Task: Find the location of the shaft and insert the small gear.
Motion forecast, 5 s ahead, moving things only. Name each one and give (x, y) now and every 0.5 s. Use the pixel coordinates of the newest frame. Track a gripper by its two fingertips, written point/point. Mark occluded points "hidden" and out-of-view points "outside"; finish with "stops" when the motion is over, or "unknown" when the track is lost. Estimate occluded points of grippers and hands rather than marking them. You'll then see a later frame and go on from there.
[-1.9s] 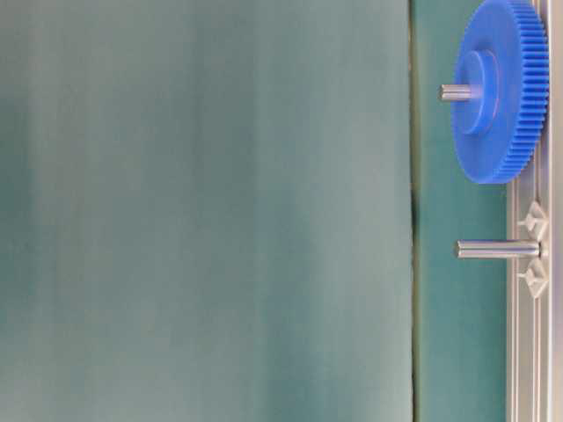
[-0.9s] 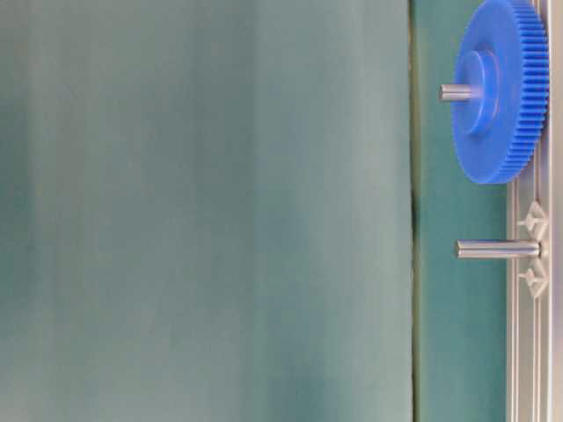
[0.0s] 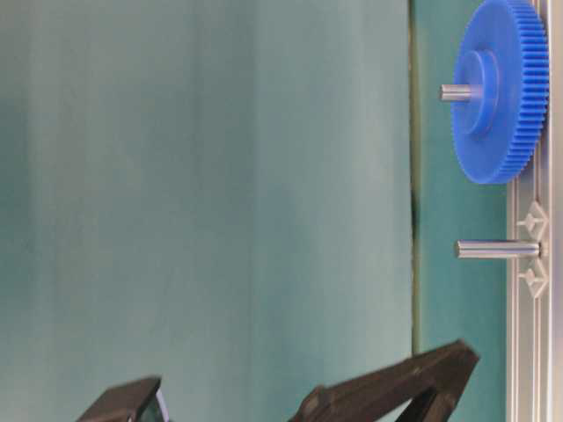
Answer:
robot's left gripper: (445, 357)/(447, 359) (511, 327)/(514, 329) (551, 319)/(555, 321) outside outside outside outside outside outside outside outside

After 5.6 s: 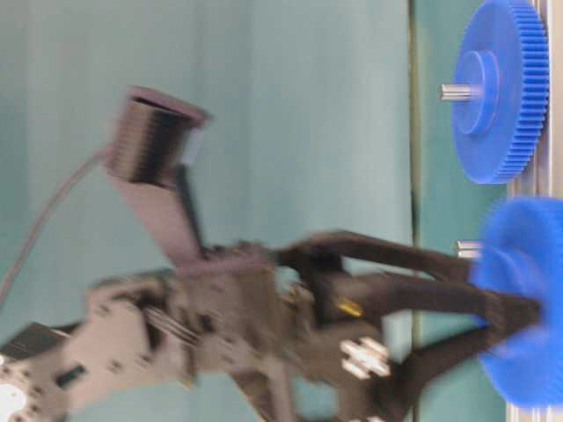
small blue gear: (530, 302) (417, 260) (401, 255) (414, 247) (429, 239) (451, 248) stops
robot's left gripper: (484, 274)/(537, 314) (367, 236)/(393, 259) (356, 234)/(380, 255) (364, 231)/(390, 251) (380, 219)/(408, 236) (405, 227)/(436, 244) (410, 237)/(441, 253) (407, 239)/(437, 255) (405, 232)/(434, 247) (403, 231)/(438, 249) (399, 228)/(435, 245)

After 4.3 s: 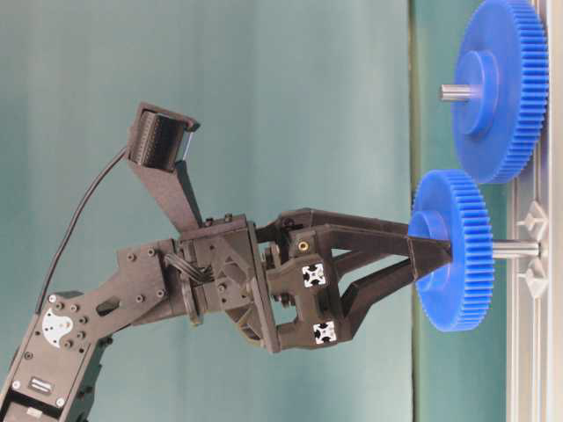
small blue gear: (452, 251) (452, 250) (459, 250) (475, 250) (492, 250) stops
robot's left gripper: (405, 232)/(434, 247) (400, 229)/(436, 247) (389, 220)/(423, 236) (367, 216)/(398, 231) (368, 216)/(399, 231) (345, 227)/(372, 242) (331, 254)/(353, 272) (300, 245)/(319, 261) (281, 264)/(297, 284) (275, 280)/(291, 303) (264, 284)/(279, 307)

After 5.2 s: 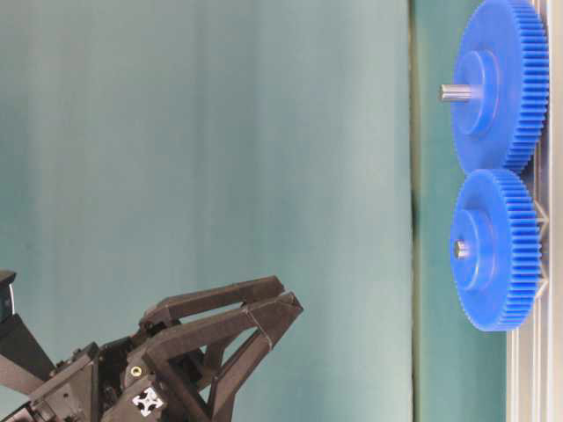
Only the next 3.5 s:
robot's left gripper: (262, 281)/(277, 303) (261, 280)/(276, 303) (263, 281)/(278, 304) (263, 281)/(278, 304) (263, 281)/(278, 304) (267, 283)/(283, 306) (281, 281)/(300, 304) (282, 281)/(301, 304)

